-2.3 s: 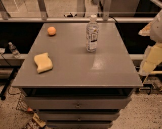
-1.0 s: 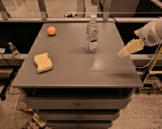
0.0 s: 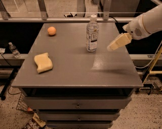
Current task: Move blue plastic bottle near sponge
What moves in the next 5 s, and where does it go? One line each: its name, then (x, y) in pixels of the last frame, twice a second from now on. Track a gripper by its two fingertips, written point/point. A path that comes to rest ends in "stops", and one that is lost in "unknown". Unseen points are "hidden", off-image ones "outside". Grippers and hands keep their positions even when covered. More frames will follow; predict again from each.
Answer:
clear plastic bottle with blue label: (92, 34) (92, 34) (92, 34) (92, 34) (91, 34) (90, 34) (91, 32) (93, 28) (85, 28) (74, 31) (67, 38)
robot gripper with yellow fingers: (108, 49)/(123, 27) (99, 44)/(113, 25) (91, 40)/(103, 23) (85, 37)/(96, 22) (84, 35)/(92, 22) (83, 33)/(89, 24) (86, 31)/(89, 24) (87, 28)/(90, 21) (80, 29)/(83, 22) (69, 33)/(72, 25) (62, 39)/(65, 32)

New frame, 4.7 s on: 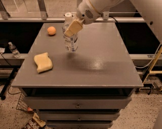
clear plastic bottle with blue label: (70, 33) (65, 39) (60, 42) (58, 43) (56, 45) (55, 46) (54, 46) (54, 47) stops
robot gripper with yellow fingers: (65, 35)/(69, 27) (60, 40)/(63, 33) (56, 43)/(58, 35) (54, 44)/(56, 36) (52, 45)/(54, 38) (50, 46)/(53, 39) (50, 47)/(52, 39) (49, 49)/(53, 36) (51, 50)/(55, 34) (54, 51)/(57, 31) (65, 53)/(68, 29)

